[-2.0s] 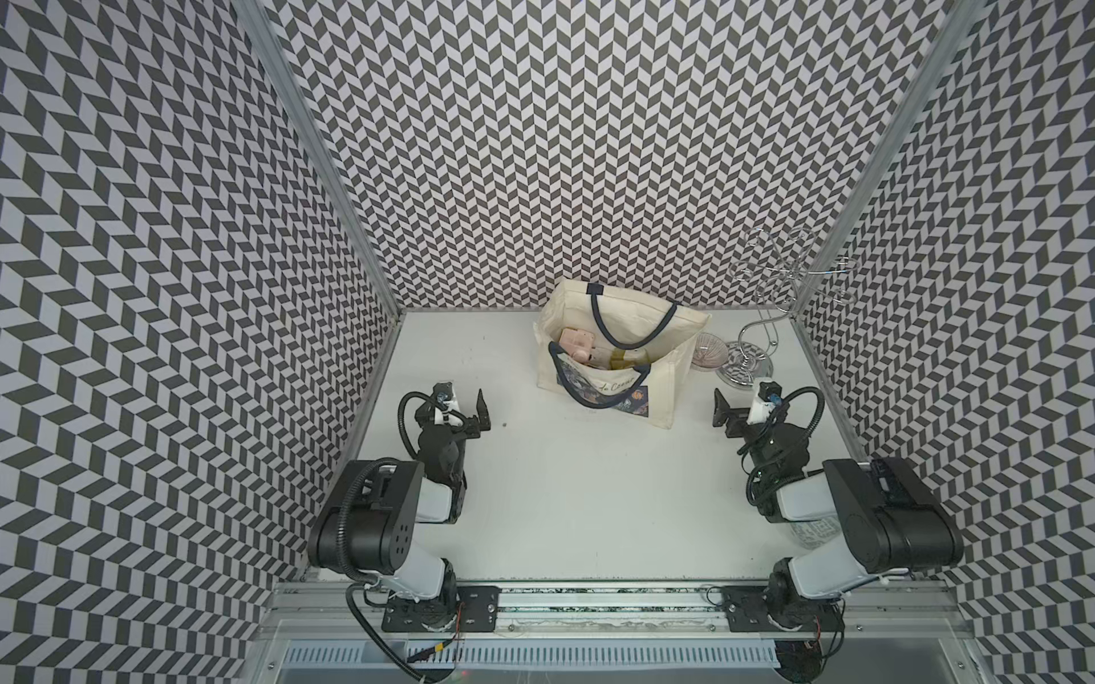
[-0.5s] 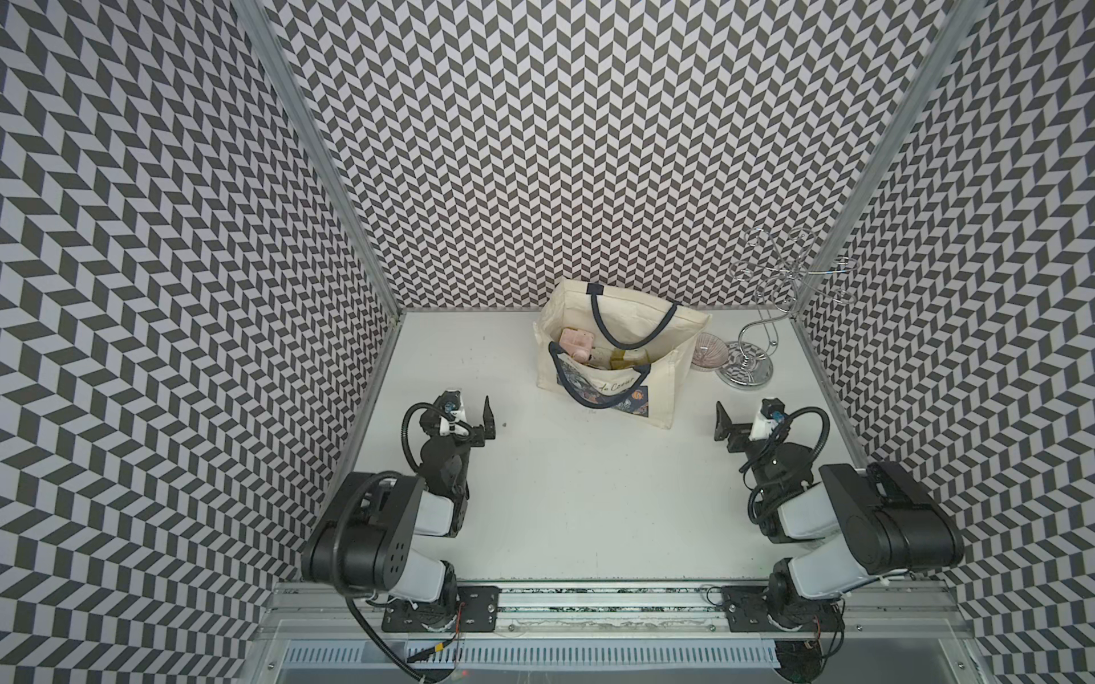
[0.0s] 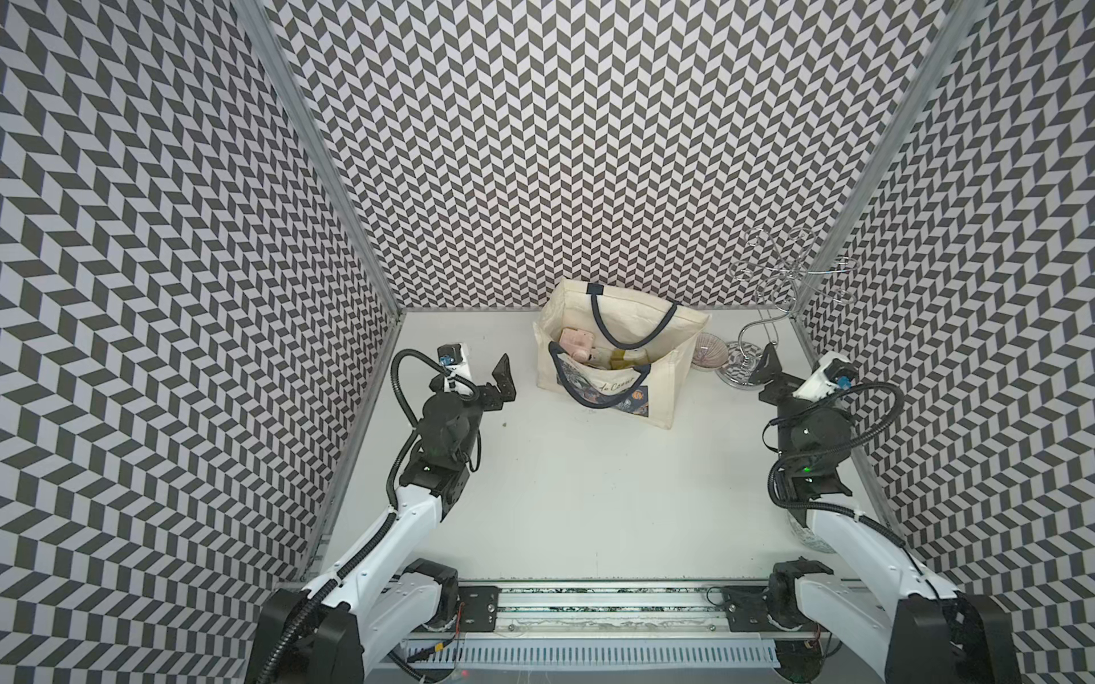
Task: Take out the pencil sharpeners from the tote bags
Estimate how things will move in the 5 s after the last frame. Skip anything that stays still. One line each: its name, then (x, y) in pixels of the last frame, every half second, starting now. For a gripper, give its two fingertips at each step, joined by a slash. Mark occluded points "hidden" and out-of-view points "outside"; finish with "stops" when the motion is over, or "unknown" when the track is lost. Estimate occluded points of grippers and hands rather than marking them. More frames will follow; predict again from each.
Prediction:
cream tote bag: (618, 354) (618, 354) (618, 354) (618, 354) (618, 354) (611, 363) (609, 378) (617, 392) (617, 399) stops
pink pencil sharpener: (577, 345) (577, 345) (577, 345) (577, 345) (577, 345) (569, 357) (559, 384) (572, 407) hidden hidden hidden
pink pencil sharpener: hidden hidden hidden hidden hidden hidden (583, 391) (590, 414) (592, 421) stops
left gripper: (455, 356)/(506, 354) (450, 331)/(480, 332) (431, 308)/(452, 311) (417, 332)/(435, 333) (551, 272)/(556, 287) (551, 327)/(552, 336) (544, 387)/(546, 393) (562, 417)/(563, 424) (561, 428)/(563, 435) stops
right gripper: (770, 342)/(816, 354) (731, 353)/(750, 365) (693, 357)/(705, 368) (678, 356)/(690, 364) (659, 340)/(669, 354) (661, 357)/(668, 365) (665, 372)/(669, 381) (661, 387)/(666, 399) (635, 400)/(643, 399) (611, 410)/(621, 397) (616, 410)/(626, 393)

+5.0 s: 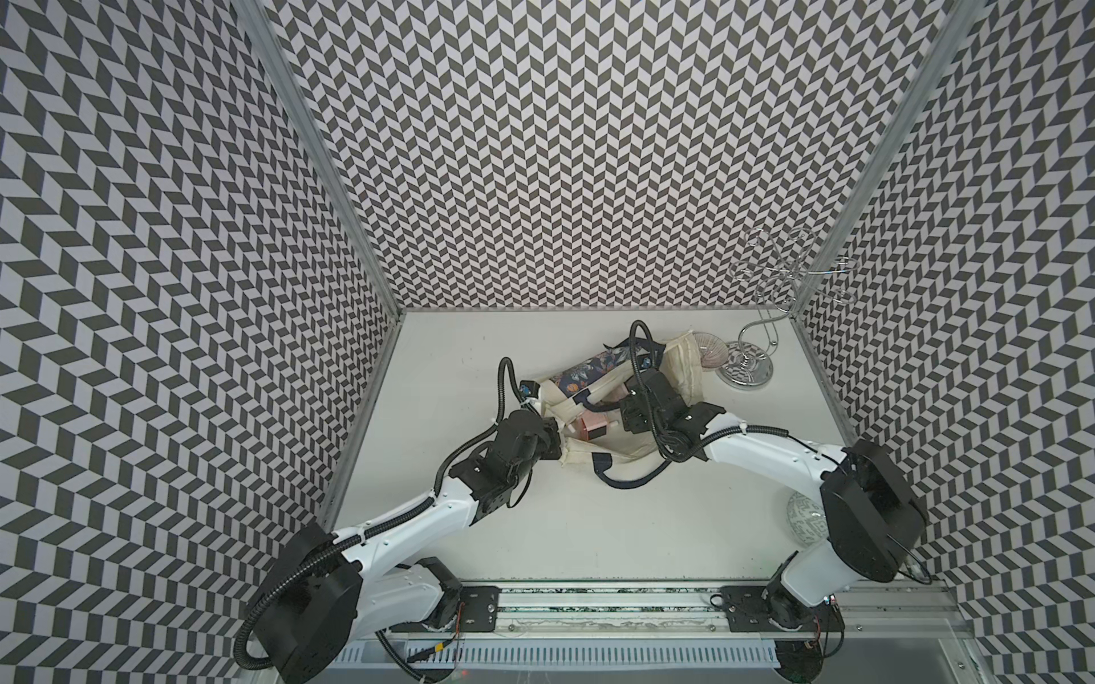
cream tote bag: (616, 404) (614, 402) (609, 395) (606, 391) (601, 387) (589, 376) (572, 380) (563, 382) stops
green pencil sharpener: hidden hidden hidden hidden (630, 392) (632, 366) (687, 349) (680, 385) (676, 408) (676, 416) (677, 420)
pink pencil sharpener: hidden hidden hidden hidden hidden (550, 393) (531, 392) (522, 395) stops
pink pencil sharpener: hidden hidden hidden hidden (607, 398) (603, 395) (591, 400) (581, 401) stops
pink pencil sharpener: (592, 426) (592, 424) (589, 418) (587, 415) (585, 410) (575, 399) (557, 400) (548, 404) stops
yellow pencil sharpener: hidden hidden hidden hidden hidden (586, 369) (569, 371) (558, 372) stops
left gripper: (561, 433)/(563, 439) (561, 431)/(563, 438) (552, 423)/(553, 430) (549, 418)/(551, 425) (546, 411)/(548, 417) (522, 389)/(525, 396) (499, 383)/(502, 390) (489, 390)/(493, 397) (485, 395)/(488, 402) stops
right gripper: (616, 410)/(626, 393) (604, 405)/(621, 386) (606, 405)/(621, 385) (609, 403)/(627, 385) (617, 391)/(641, 386) (616, 363)/(642, 362) (692, 332)/(702, 349) (679, 381)/(689, 373) (672, 412)/(681, 391) (671, 424)/(682, 404) (674, 439)/(695, 422)

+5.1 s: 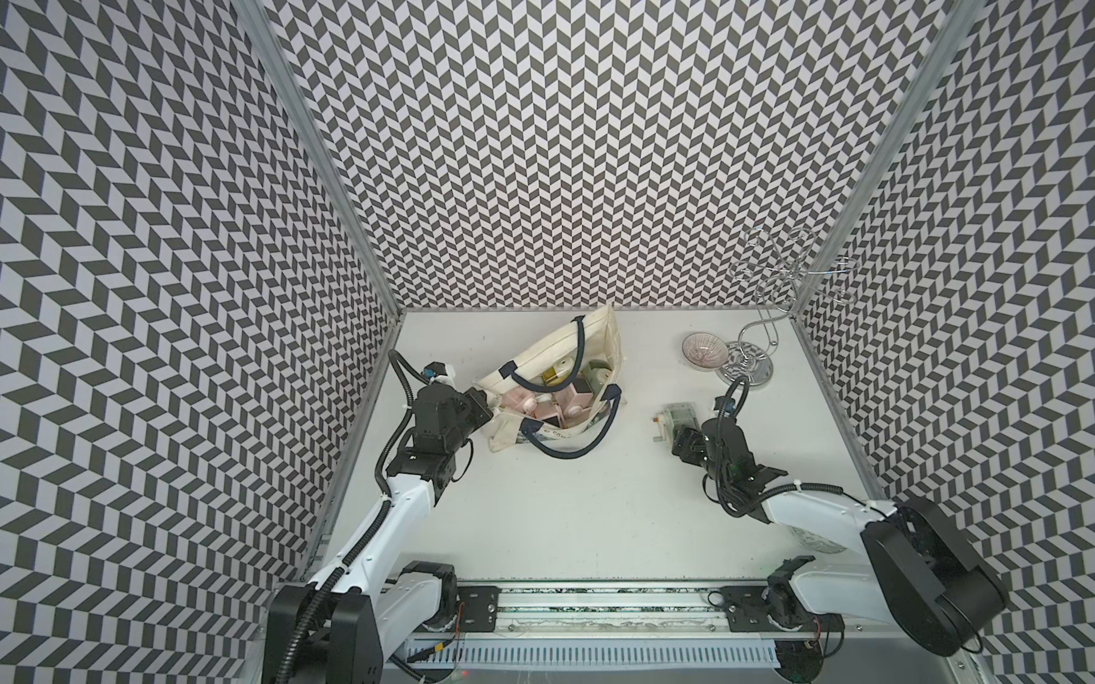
cream tote bag: (558, 383) (559, 388) (559, 392) (560, 399) (563, 412) stops
green pencil sharpener: (678, 421) (668, 408) (659, 397) hidden (662, 397) stops
pink pencil sharpener: (518, 400) (525, 407) (531, 414) (533, 420) (539, 429) (539, 430) hidden hidden hidden (546, 431) hidden
pink pencil sharpener: (544, 409) (547, 414) (549, 419) (551, 423) (554, 431) (555, 431) hidden hidden hidden (561, 434) hidden
left gripper: (486, 398)/(489, 405) (493, 408)/(497, 415) (500, 418)/(503, 425) (500, 425)/(504, 432) (506, 435)/(510, 441) stops
right gripper: (674, 441)/(696, 424) (660, 413)/(677, 411) (637, 389)/(650, 398) (566, 401)/(581, 393) (574, 440)/(587, 431) (574, 425)/(587, 413) (549, 434)/(564, 421) (528, 431)/(547, 419) (527, 428)/(546, 417) (552, 429)/(570, 419) (541, 432)/(559, 420)

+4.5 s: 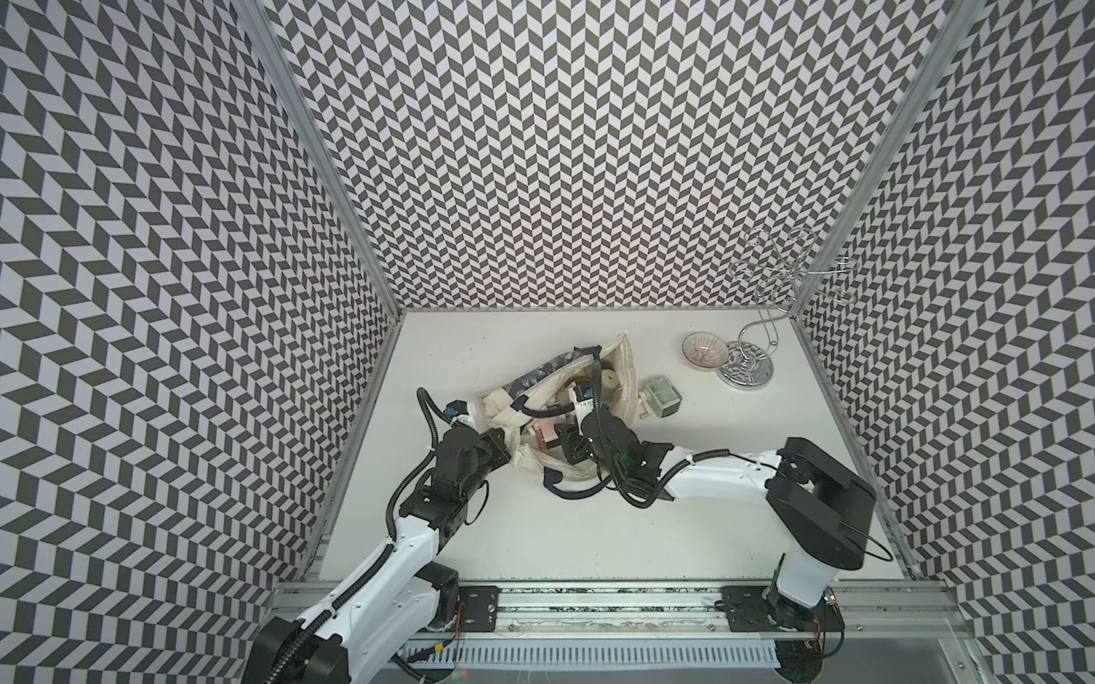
pink pencil sharpener: (546, 431) hidden hidden (539, 434) (546, 429) (551, 439) hidden (549, 422) (572, 414) (607, 380) (693, 369)
right gripper: (554, 429)/(571, 419) (540, 432)/(558, 420) (525, 434)/(544, 421) (538, 436)/(554, 419) (559, 431)/(570, 419) (541, 448)/(559, 433) (527, 436)/(546, 422) (541, 437)/(560, 422) (563, 428)/(588, 417) (594, 392)/(623, 386) (675, 377)/(705, 376)

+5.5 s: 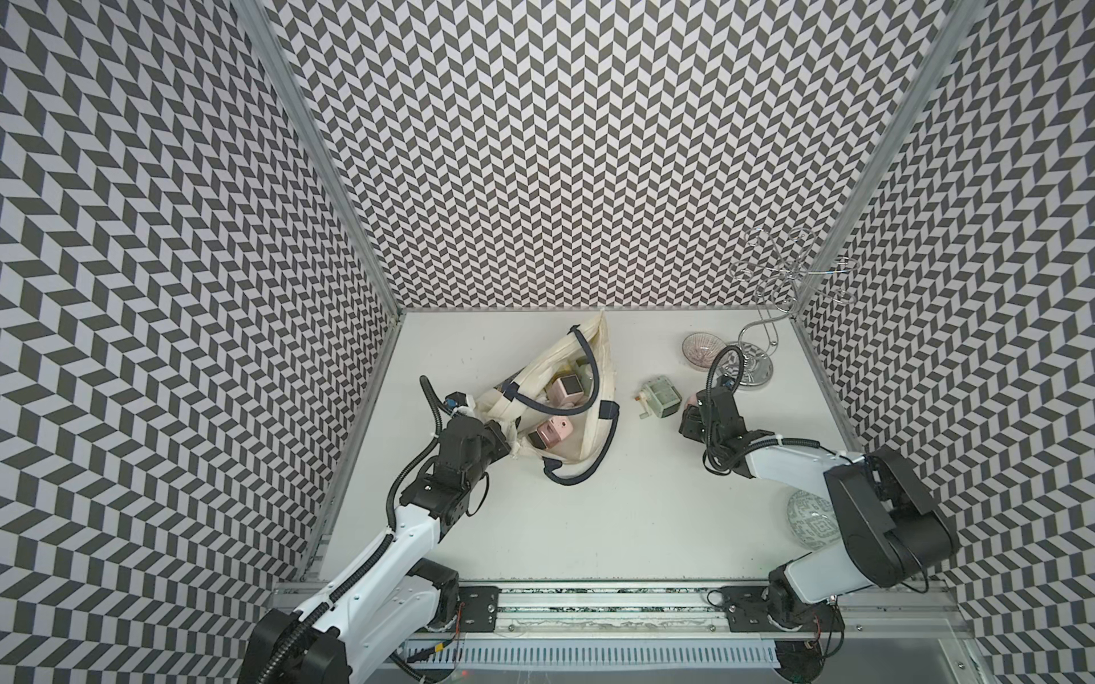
right gripper: (684, 414)/(712, 405) (676, 380)/(698, 381) (587, 410)/(602, 404) (560, 412)/(578, 405) (522, 361)/(538, 372) (517, 344)/(531, 359) (521, 338)/(535, 352) (552, 389)/(571, 383) (547, 395)/(567, 382) stops

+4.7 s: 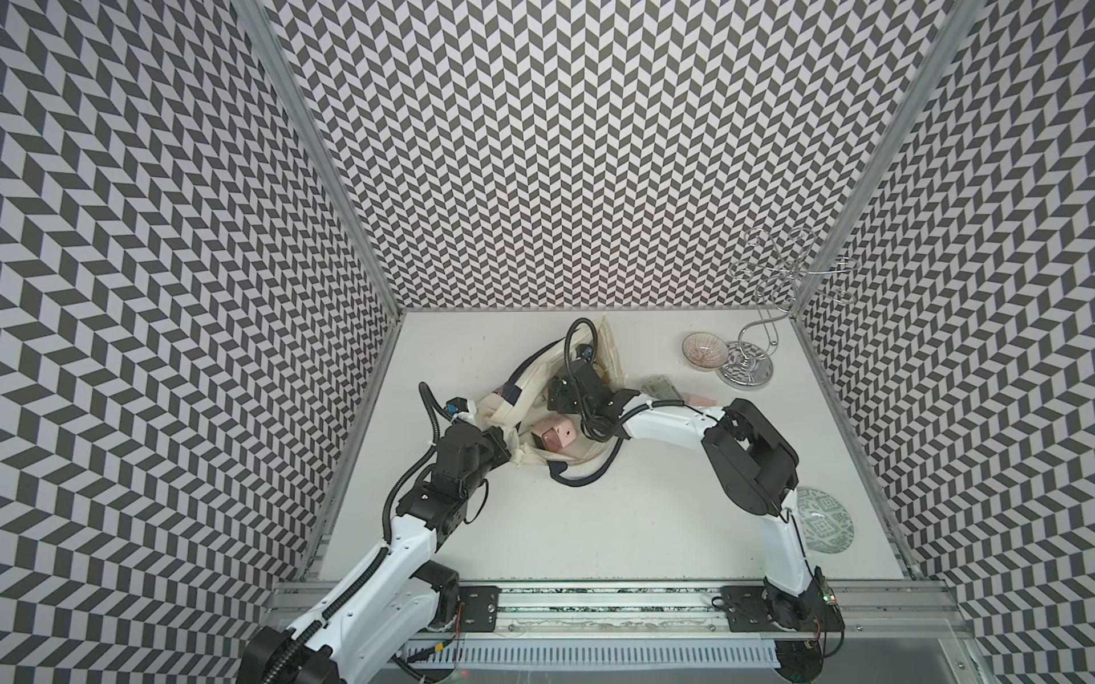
pink pencil sharpener: (700, 414) (700, 414) (700, 414) (700, 414) (700, 414) (700, 414) hidden (700, 414) (704, 399) (707, 392) hidden
pink pencil sharpener: hidden hidden hidden hidden (565, 385) (596, 365) (659, 364) (698, 438) (703, 432) (704, 429) hidden
pink pencil sharpener: (558, 434) (554, 435) (550, 436) (548, 434) (550, 431) (565, 431) (570, 426) (551, 412) stops
yellow pencil sharpener: hidden hidden hidden hidden hidden (580, 397) (583, 392) (566, 385) stops
left gripper: (505, 434)/(508, 441) (505, 434)/(508, 441) (505, 434)/(508, 441) (505, 434)/(509, 441) (506, 433)/(510, 440) (510, 430)/(514, 437) (506, 419)/(510, 426) (471, 387)/(474, 393) (469, 392)/(473, 399) (471, 398)/(474, 405) (481, 408)/(485, 415)
right gripper: (547, 390)/(570, 376) (539, 394)/(562, 378) (532, 396)/(556, 379) (536, 395)/(561, 381) (547, 399)/(574, 389) (576, 377)/(609, 373) (633, 369)/(671, 374) (677, 444)/(712, 446) (686, 429)/(716, 433) (693, 400)/(718, 404) (645, 379)/(668, 378)

